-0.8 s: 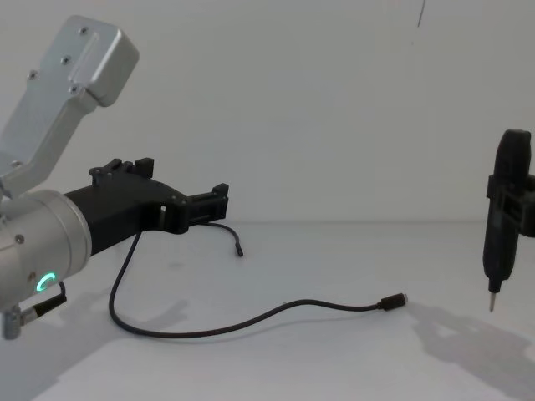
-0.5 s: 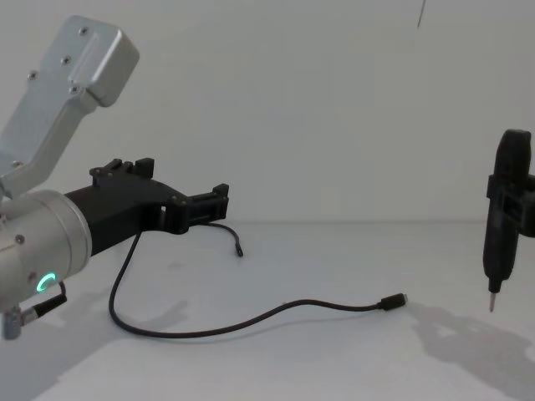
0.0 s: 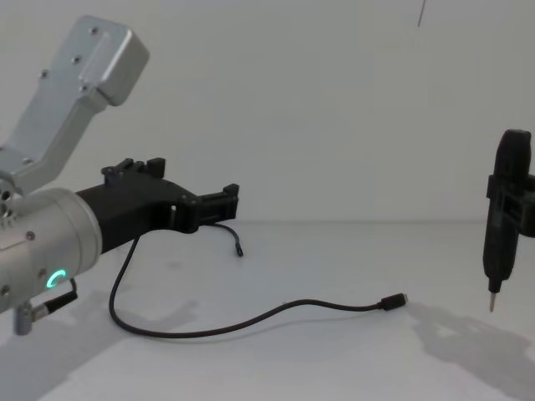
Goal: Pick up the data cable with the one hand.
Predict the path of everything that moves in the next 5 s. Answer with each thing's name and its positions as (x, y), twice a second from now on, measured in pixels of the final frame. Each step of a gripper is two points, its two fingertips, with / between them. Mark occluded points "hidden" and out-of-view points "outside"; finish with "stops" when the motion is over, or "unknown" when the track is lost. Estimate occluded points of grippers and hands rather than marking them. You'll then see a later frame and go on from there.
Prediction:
black data cable: (227, 297) (227, 297) (227, 297) (227, 297) (227, 297) (227, 297) (227, 296) (227, 296) (227, 295) (225, 288) (224, 273)
left gripper: (158, 165)/(232, 192) (221, 187)/(286, 220) (272, 214)/(328, 253) (290, 238)/(338, 283) (288, 249)/(333, 293) (290, 256)/(334, 297) (291, 262)/(332, 301) (293, 274)/(322, 303) (294, 287)/(312, 305) (297, 283)/(306, 294) (296, 263)/(301, 270)

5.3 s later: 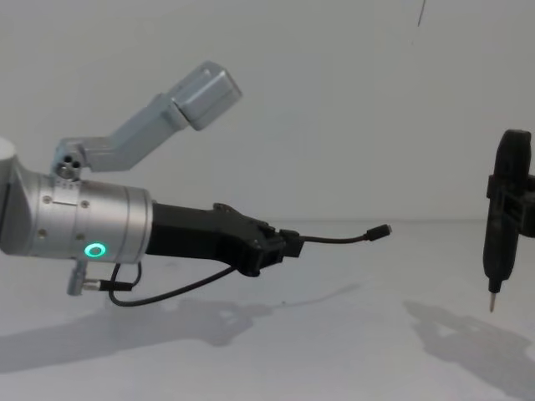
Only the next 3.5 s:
black data cable: (225, 256) (213, 258) (209, 265) (210, 269) stops
black voltage tester pen: (506, 211) (506, 211) (504, 206) (486, 177) (462, 149) (447, 145) (435, 151) (423, 156)
left gripper: (293, 239)/(298, 246) (274, 239)/(278, 247) (270, 247)/(274, 256) (273, 251)/(277, 262) stops
right gripper: (492, 187)/(509, 180) (492, 187)/(509, 180) (491, 182)/(508, 176) (474, 152)/(492, 148) (451, 124)/(470, 122) (436, 121)/(455, 119) (425, 127)/(444, 125) (413, 133)/(433, 130)

